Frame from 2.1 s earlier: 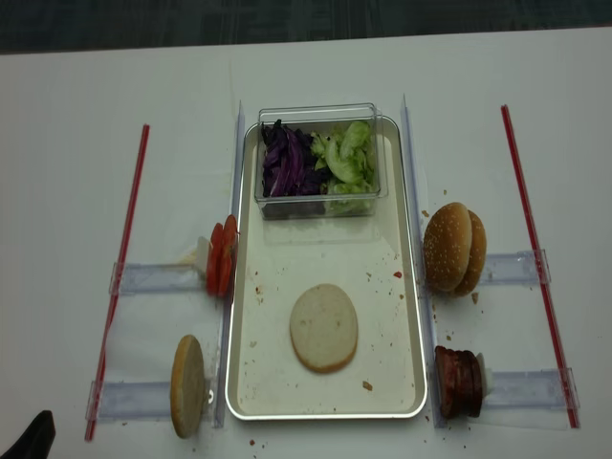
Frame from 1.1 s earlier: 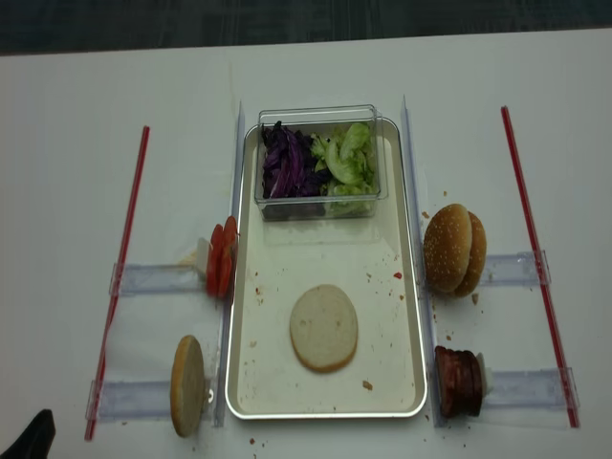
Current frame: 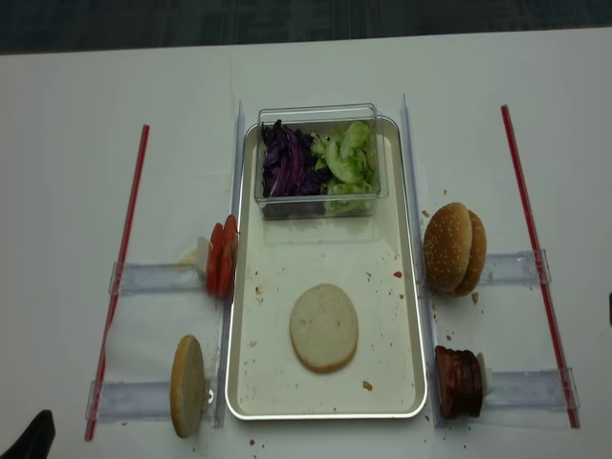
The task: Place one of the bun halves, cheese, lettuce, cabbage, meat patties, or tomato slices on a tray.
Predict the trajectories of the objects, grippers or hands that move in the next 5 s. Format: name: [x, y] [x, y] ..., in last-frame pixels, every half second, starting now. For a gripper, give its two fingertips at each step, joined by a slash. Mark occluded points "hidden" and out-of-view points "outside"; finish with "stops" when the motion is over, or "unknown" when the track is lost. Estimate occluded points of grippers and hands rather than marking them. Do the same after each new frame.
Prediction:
right gripper: outside [564, 176]/[602, 179] [526, 93]/[578, 95] [501, 58]/[549, 61] [467, 35]/[511, 38] [380, 80]/[421, 77] [332, 121]/[370, 115] [319, 147]/[356, 141] [317, 155]/[353, 149] [317, 165]/[351, 159] [320, 171]/[351, 166]

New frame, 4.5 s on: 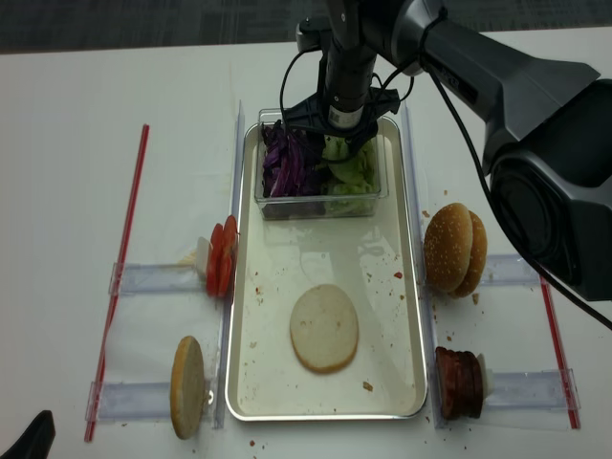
green lettuce leaf: [342, 161] [342, 162] [342, 162] [343, 161] [344, 159] [343, 149] [337, 132] [339, 155] [339, 234] [336, 274] [334, 304]
right gripper: [317, 165]/[351, 160] [320, 172]/[351, 166] [324, 178]/[352, 173] [331, 173]/[344, 170] [333, 164]/[339, 163] [331, 153]/[336, 152] [324, 136]/[329, 135] [325, 162]/[330, 161] [324, 244]/[330, 242] [322, 283]/[328, 281] [320, 312]/[325, 310]

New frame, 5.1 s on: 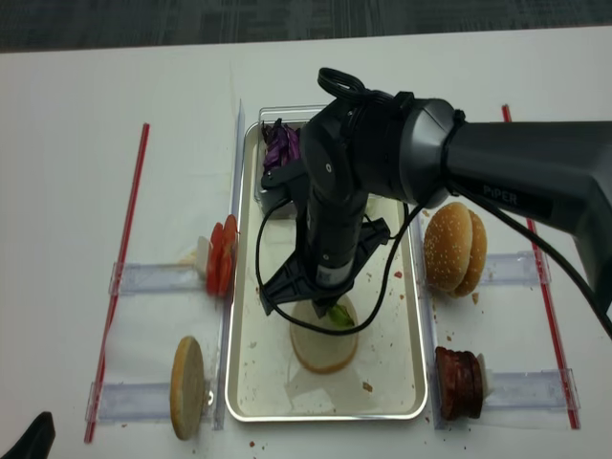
green lettuce leaf: [334, 309] [329, 313] [328, 319] [324, 328] [318, 334] stops
right gripper: [319, 317]/[325, 315] [315, 320]/[321, 318] [315, 327]/[320, 325] [309, 337]/[331, 326] [299, 341]/[344, 317] [293, 322]/[342, 296] [281, 291]/[330, 264] [269, 274]/[320, 247] [271, 215]/[324, 192] [317, 133]/[370, 119] [394, 75]/[446, 70]

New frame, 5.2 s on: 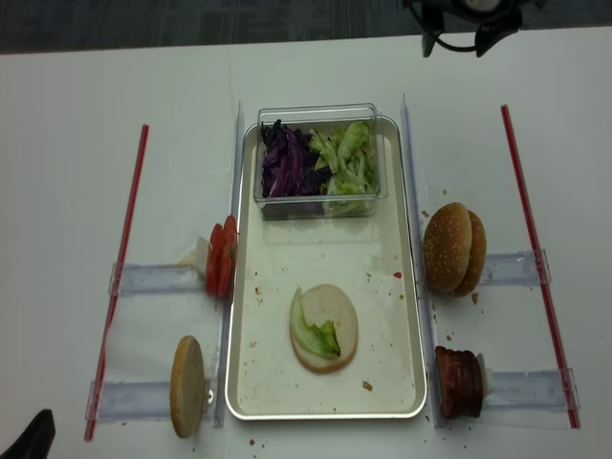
right gripper: [427, 56]/[479, 55] [466, 44]/[519, 44] [478, 55]/[533, 52] [522, 82]/[589, 76] outside outside outside outside outside outside outside

